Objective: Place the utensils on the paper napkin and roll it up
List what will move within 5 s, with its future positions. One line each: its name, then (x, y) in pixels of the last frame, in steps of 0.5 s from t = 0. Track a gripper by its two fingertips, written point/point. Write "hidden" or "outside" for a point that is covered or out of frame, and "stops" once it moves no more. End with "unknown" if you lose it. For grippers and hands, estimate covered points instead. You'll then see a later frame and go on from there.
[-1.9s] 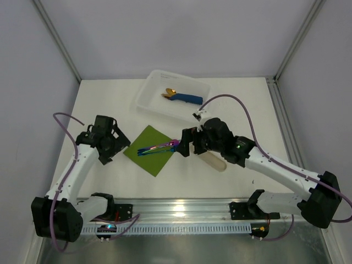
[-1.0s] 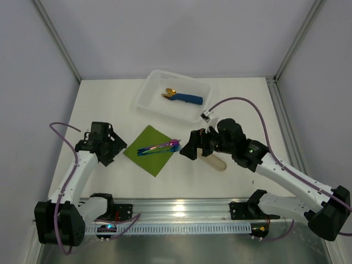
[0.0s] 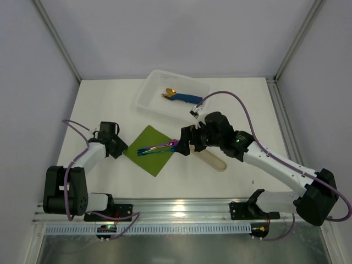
robot's left gripper: (122, 153)/(126, 148) (124, 151)/(125, 150) (126, 150)/(126, 150) (129, 146)/(129, 146) (138, 145)/(138, 145) (144, 146)/(144, 146) stops
robot's right gripper: (175, 149)/(189, 143) (175, 149)/(189, 143) (173, 152)/(187, 147) (171, 152)/(185, 148) (169, 152)/(184, 149) (168, 153)/(182, 150) (166, 151)/(166, 151) (158, 150)/(158, 150) (151, 153)/(153, 153) (146, 153)/(149, 153) (144, 151)/(147, 152)

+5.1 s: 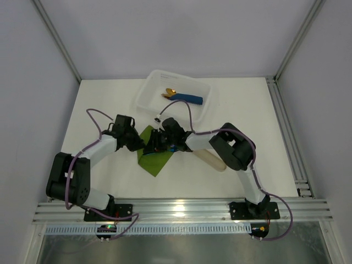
robot's left gripper: (145, 146)/(145, 146) (145, 146)/(145, 146) (145, 146)/(145, 146) (144, 146)/(146, 144) (141, 147)/(144, 145) (141, 154)/(142, 153) (141, 158)/(142, 158) (140, 160)/(141, 159) stops
robot's right gripper: (144, 152)/(147, 152) (143, 152)/(145, 152) (143, 152)/(145, 152) (144, 150)/(145, 151) (145, 150)/(145, 150) (144, 153)/(144, 153) (144, 153)/(144, 153) (145, 153)/(145, 153) (144, 152)/(146, 152) (143, 142)/(146, 141) (137, 147)/(137, 147)

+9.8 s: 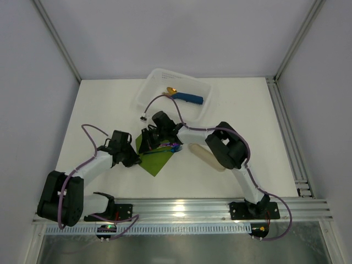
robot's right gripper: (140, 152)/(140, 152) (140, 154)/(141, 154) (141, 155)/(142, 155) (141, 155)/(142, 154) (141, 155)/(142, 154) (141, 155)/(142, 154) (146, 157)/(147, 157) (153, 172)/(157, 169) stops

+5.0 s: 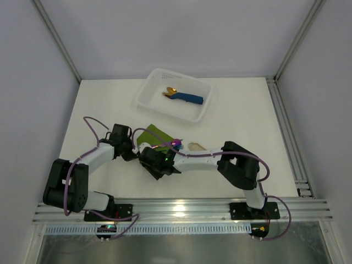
robot's right gripper: (155, 175)/(159, 171) (157, 172)/(157, 172) (158, 171)/(158, 171) (157, 175)/(160, 171) (155, 175)/(160, 171) (155, 176)/(159, 172) (156, 173)/(157, 172) (157, 171)/(157, 171) (157, 164)/(157, 164) (158, 168)/(158, 168) (158, 169)/(158, 169)

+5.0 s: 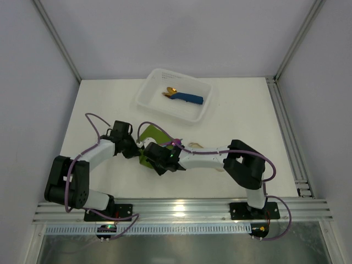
robot's left gripper: (140, 154)/(140, 154) (140, 155)/(141, 155) (140, 155)/(141, 155) (140, 155)/(140, 155) (139, 148)/(139, 148) (140, 147)/(140, 147) (141, 146)/(141, 146) (140, 146)/(141, 146) (136, 140)/(136, 140) (139, 141)/(140, 141) (142, 142)/(142, 142)
robot's right gripper: (158, 169)/(158, 169) (152, 161)/(152, 161) (155, 151)/(155, 151) (154, 145)/(155, 145) (155, 141)/(155, 141) (156, 140)/(156, 140) (156, 136)/(156, 136) stops

